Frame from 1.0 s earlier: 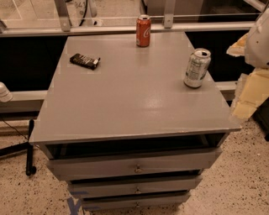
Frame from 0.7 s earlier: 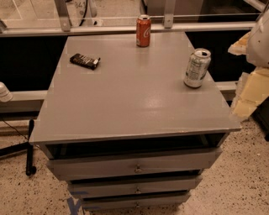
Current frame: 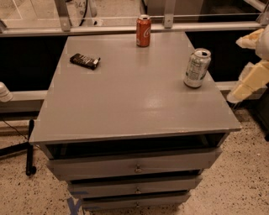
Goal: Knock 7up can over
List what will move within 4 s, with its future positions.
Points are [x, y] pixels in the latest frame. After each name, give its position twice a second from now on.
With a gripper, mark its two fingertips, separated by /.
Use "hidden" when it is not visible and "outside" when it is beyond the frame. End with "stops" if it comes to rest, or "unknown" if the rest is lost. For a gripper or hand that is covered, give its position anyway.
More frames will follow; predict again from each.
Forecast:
silver and green 7up can: [197, 68] [197, 68] [197, 68] [195, 69] [188, 71] [165, 82] [148, 85] [144, 84] [144, 84]
white robot gripper with yellow fingers: [237, 42]/[229, 99] [229, 45]/[217, 93] [221, 47]/[205, 88] [210, 52]/[192, 87] [195, 61]/[180, 95] [180, 62]/[166, 96] [168, 60]/[156, 97] [179, 55]/[168, 95] [204, 42]/[193, 86]

